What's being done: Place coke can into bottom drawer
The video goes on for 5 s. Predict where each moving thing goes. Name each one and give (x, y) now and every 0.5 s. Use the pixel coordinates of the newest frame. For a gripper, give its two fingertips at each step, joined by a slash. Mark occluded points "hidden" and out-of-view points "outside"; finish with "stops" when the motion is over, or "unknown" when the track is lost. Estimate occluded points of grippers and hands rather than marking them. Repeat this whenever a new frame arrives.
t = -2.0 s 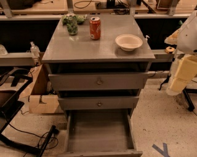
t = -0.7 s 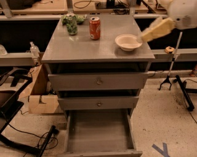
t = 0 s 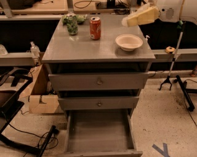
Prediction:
robot gripper with yellow fingers: (124, 22)/(129, 17) (118, 22)/(124, 17) (111, 22)/(117, 17) (102, 22)/(108, 17) (94, 22)/(98, 17) (91, 25)/(96, 20) (90, 25)/(95, 20) (86, 25)/(91, 20) (87, 25)/(91, 21) (88, 26)/(93, 22) (89, 25)/(94, 22)

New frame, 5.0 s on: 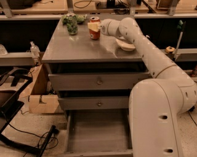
red coke can: (95, 28) (94, 25) (96, 16) (102, 21) (100, 43) (97, 66) (95, 74) (94, 88) (93, 110) (92, 122) (91, 124)
robot gripper with yellow fingers: (89, 25)/(94, 22) (88, 23)/(93, 20) (89, 15)/(95, 11) (94, 20)/(102, 15) (92, 43)/(100, 37) (89, 66)/(96, 60) (87, 74)/(95, 67) (87, 88)/(94, 81) (87, 111)/(93, 103) (86, 123)/(91, 114) (85, 125)/(90, 116)

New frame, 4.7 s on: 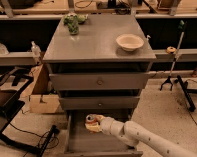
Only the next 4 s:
red coke can: (91, 124) (90, 124) (89, 126) (87, 127) (88, 124) (88, 124) (88, 124) (88, 125) (88, 126)
robot gripper with yellow fingers: (86, 125)/(91, 116) (85, 125)/(90, 116) (84, 128)/(88, 118) (83, 129)/(86, 120) (84, 127)/(87, 118) (84, 126)/(87, 118) (84, 126)/(88, 118) (84, 127)/(87, 120) (84, 127)/(87, 120)

